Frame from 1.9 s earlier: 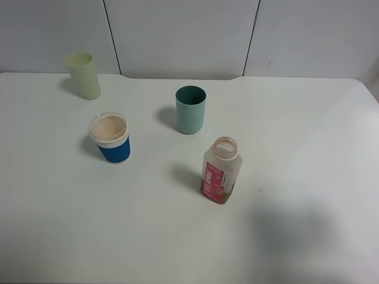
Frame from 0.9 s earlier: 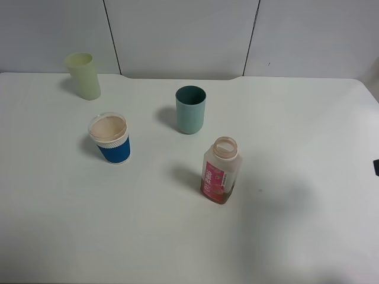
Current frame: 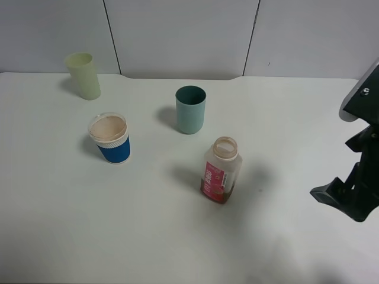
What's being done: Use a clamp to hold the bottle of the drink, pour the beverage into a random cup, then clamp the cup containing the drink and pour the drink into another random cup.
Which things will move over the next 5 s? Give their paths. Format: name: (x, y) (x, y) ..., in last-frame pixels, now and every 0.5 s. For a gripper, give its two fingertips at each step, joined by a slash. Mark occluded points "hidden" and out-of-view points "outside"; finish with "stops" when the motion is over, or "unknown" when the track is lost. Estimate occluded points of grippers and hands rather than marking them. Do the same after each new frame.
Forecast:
black robot gripper: (310, 192)/(346, 143) (293, 197)/(321, 145) (282, 209)/(311, 162) (271, 213)/(298, 162) (263, 222)/(289, 168) (253, 224)/(278, 174) (241, 214)/(269, 167) (232, 197)/(264, 155) (230, 206)/(261, 166) (215, 215)/(243, 172) (206, 212)/(234, 172)

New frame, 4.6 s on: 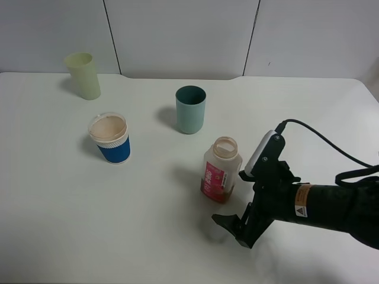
clear bottle with pink label: (221, 172) (221, 172) (221, 172) (221, 172) (221, 171) (224, 166) (227, 162) (229, 161) (236, 153) (262, 123) (265, 128)
black robot gripper: (212, 217)/(239, 173) (204, 210)/(233, 171) (204, 204)/(234, 165) (204, 197)/(235, 159) (205, 190)/(236, 154) (215, 180)/(234, 159) (219, 174)/(236, 158) (220, 173)/(237, 157) (226, 166)/(243, 151) (249, 135)/(267, 126) (253, 141)/(270, 130)

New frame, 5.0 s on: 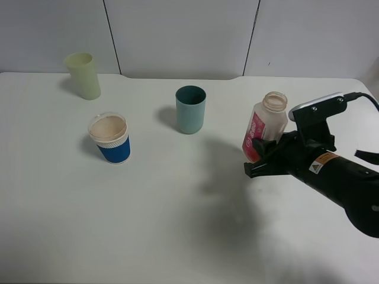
clear bottle with pink label: (265, 128) (263, 123) (264, 122) (266, 124) (269, 106) (271, 89) (263, 74) (258, 62) (256, 62) (253, 60) (240, 60)
black robot gripper: (253, 141)/(270, 130) (252, 137)/(269, 125) (252, 137)/(269, 125) (253, 140)/(271, 127) (257, 121)/(274, 110) (260, 103)/(275, 94) (254, 89)/(269, 79) (250, 78)/(265, 69) (250, 78)/(264, 68) (249, 74)/(263, 64) (238, 71)/(251, 62)

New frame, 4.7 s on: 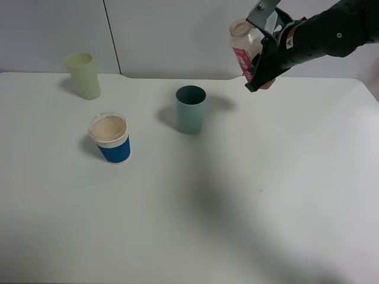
clear bottle with pink label: (251, 55) (231, 63) (217, 71) (216, 76) (221, 77) (226, 77) (227, 75) (227, 72) (230, 73) (230, 87) (226, 80)
black robot gripper: (248, 69)/(262, 59) (230, 74)/(243, 65) (217, 78)/(229, 70) (218, 83)/(229, 74) (222, 85)/(232, 74) (227, 85)/(235, 73) (228, 83)/(235, 71) (228, 81)/(235, 69) (231, 82)/(238, 70) (230, 95)/(237, 82) (226, 88)/(233, 76)

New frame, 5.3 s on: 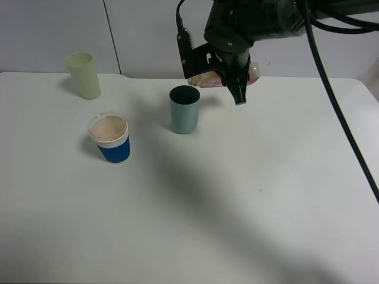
clear bottle with pink label: (225, 73) (225, 72) (223, 69) (221, 66) (218, 64) (217, 64) stops
black robot gripper: (224, 82)/(232, 70) (224, 80)/(231, 68) (223, 78)/(229, 66) (221, 76)/(227, 63) (219, 74)/(224, 61) (218, 73)/(223, 60) (219, 72)/(223, 59) (220, 71)/(223, 58) (220, 70)/(224, 57) stops

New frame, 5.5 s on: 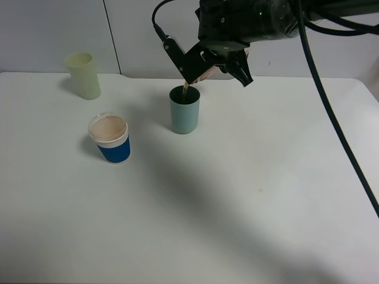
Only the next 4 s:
clear bottle with pink label: (217, 60) (218, 59) (218, 58) (213, 55) (212, 54) (212, 53) (208, 52) (202, 54) (204, 52)
black robot gripper: (222, 68)/(224, 56) (223, 66)/(224, 54) (223, 64)/(224, 53) (219, 61)/(219, 50) (218, 60)/(219, 48) (218, 58)/(218, 47) (214, 57)/(214, 46) (208, 57)/(209, 46) (211, 54)/(210, 44)

